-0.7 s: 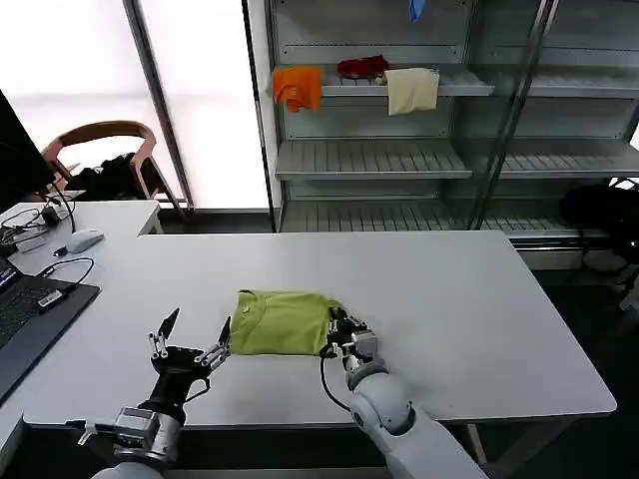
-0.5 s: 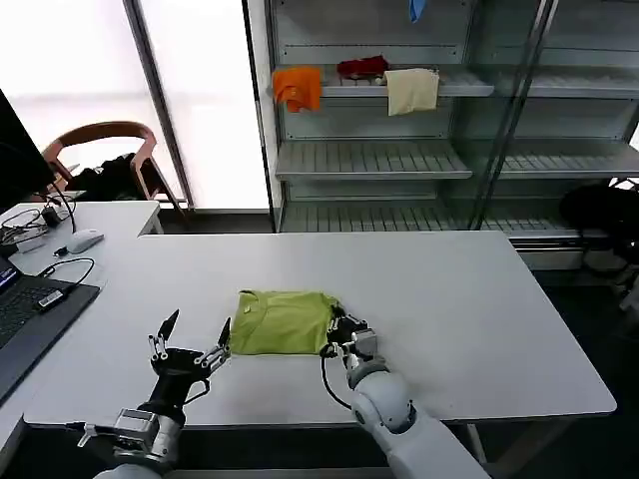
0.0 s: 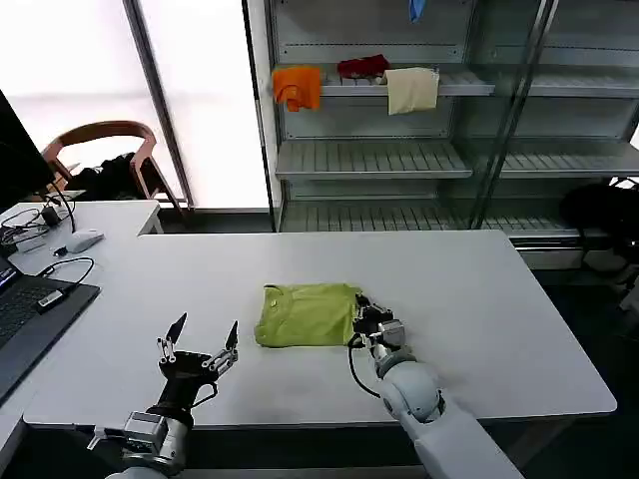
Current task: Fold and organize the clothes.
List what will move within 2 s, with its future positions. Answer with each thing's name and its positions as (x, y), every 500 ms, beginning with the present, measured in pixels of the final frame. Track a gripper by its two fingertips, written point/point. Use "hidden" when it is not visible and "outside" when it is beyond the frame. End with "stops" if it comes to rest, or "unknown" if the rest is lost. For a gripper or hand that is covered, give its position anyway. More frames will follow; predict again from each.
robot's left gripper: (191, 316)/(234, 322) (196, 318)/(239, 325) (200, 330)/(245, 336) (188, 362)/(235, 367) (187, 376)/(234, 378)
robot's right gripper: (337, 297)/(367, 288) (367, 288)/(397, 278) (429, 298)/(467, 292) (464, 354)/(510, 353) (477, 374)/(525, 373)

